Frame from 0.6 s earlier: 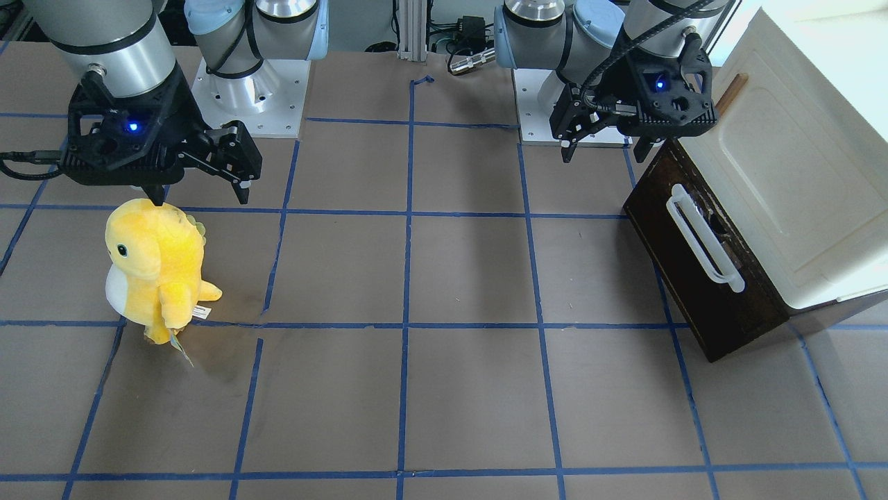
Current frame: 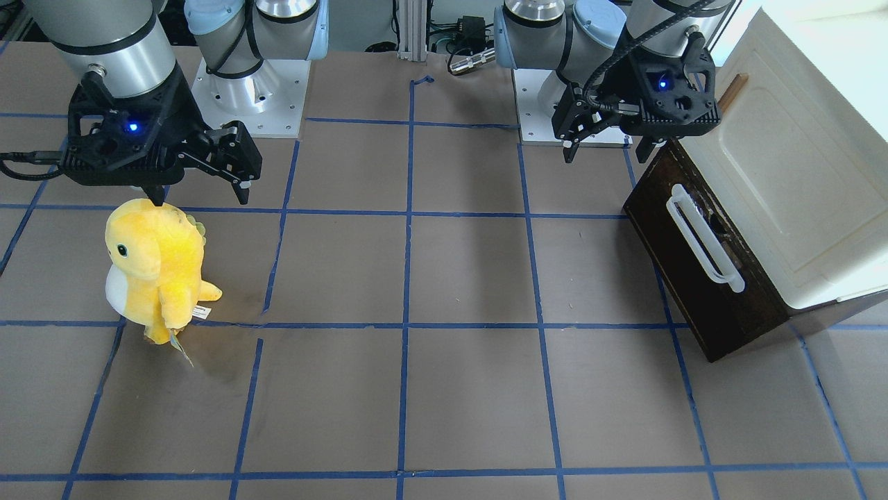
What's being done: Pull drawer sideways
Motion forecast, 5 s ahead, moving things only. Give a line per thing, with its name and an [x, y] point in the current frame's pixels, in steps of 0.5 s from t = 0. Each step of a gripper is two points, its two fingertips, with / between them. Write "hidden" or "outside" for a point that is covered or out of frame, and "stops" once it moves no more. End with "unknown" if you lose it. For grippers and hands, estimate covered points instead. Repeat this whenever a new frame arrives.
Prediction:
robot's left gripper: [635, 157]/[569, 159] [634, 158]/[569, 159] [633, 160]/[568, 161] [618, 187]/[557, 190] [623, 211]/[567, 221] [654, 216]/[605, 226] [677, 221]/[637, 232] [700, 221]/[662, 233] [710, 218]/[679, 230] [700, 225]/[692, 228] [691, 228]/[688, 230]

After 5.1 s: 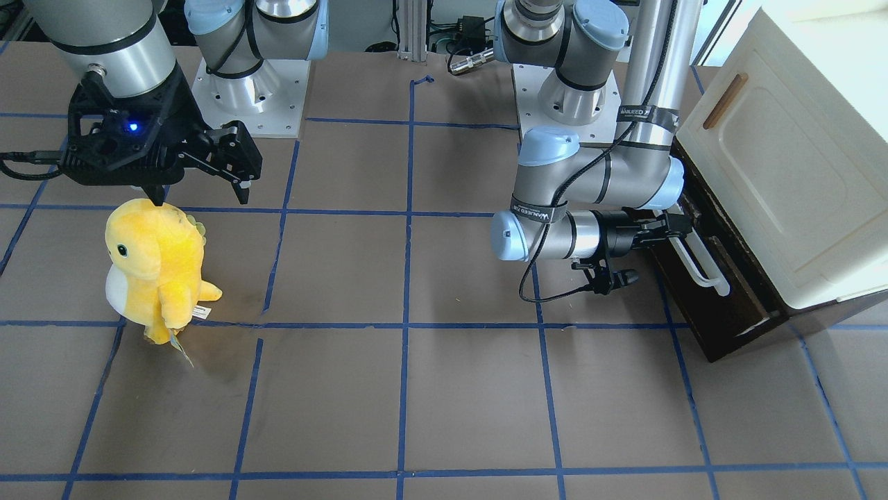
dark wooden drawer with white handle: [735, 240] [728, 242] [721, 243] [714, 245] [707, 246] stops
robot's left gripper: [689, 229]/[685, 230] [682, 231]/[679, 232] [675, 234]/[672, 235] [666, 236]/[663, 237] [657, 239]/[654, 240] [650, 240]/[647, 241] [648, 240]/[644, 242] [638, 233]/[608, 244] [592, 211]/[545, 227] [573, 167]/[512, 178] [604, 158]/[540, 161]

